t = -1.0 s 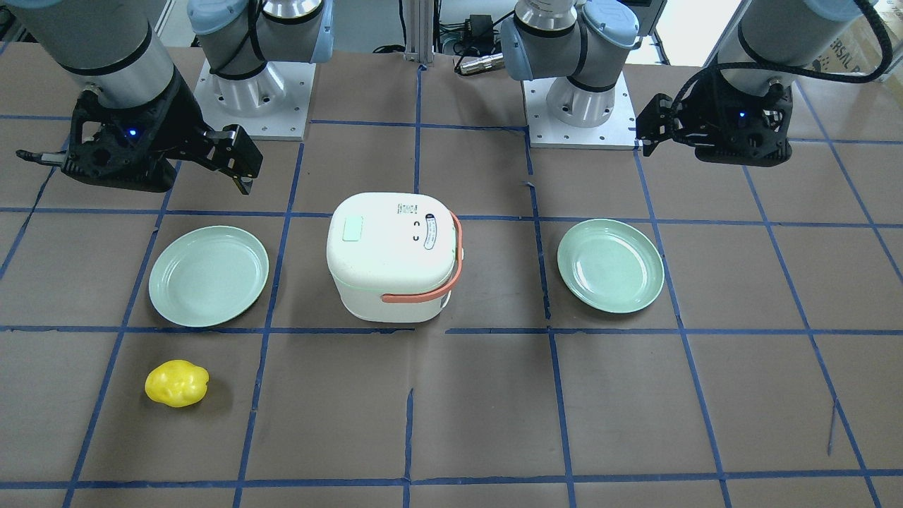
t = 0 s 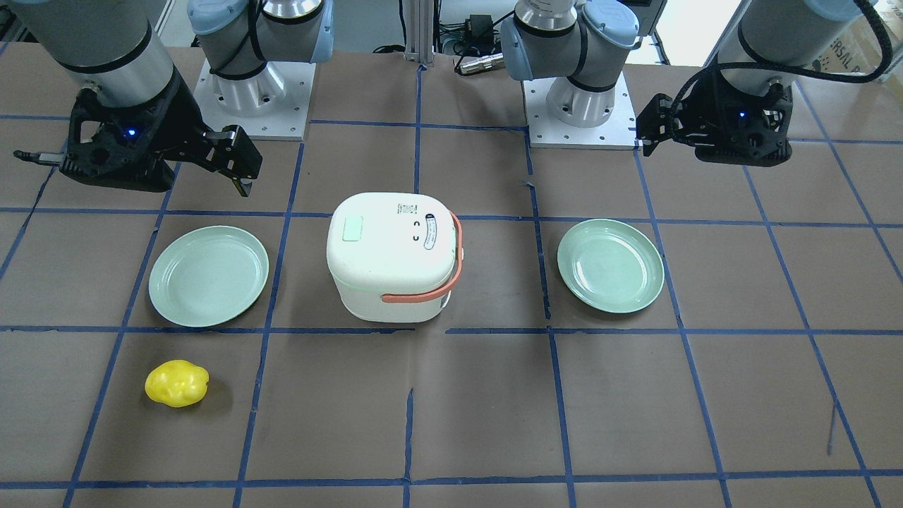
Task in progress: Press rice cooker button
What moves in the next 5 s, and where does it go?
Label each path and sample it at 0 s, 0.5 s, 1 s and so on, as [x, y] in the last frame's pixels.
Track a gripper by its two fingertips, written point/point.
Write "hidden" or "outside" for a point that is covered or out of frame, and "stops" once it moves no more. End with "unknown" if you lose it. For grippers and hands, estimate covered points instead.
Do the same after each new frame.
robot's right gripper: [244, 191]/[174, 183] [257, 190]/[186, 182] [318, 186]/[250, 179] [355, 210]/[321, 208] [348, 221]/[347, 221] [349, 227]/[349, 227] [350, 231]/[350, 231] [350, 231]/[349, 231] [355, 218]/[316, 216] [311, 204]/[240, 199] [289, 198]/[217, 195]

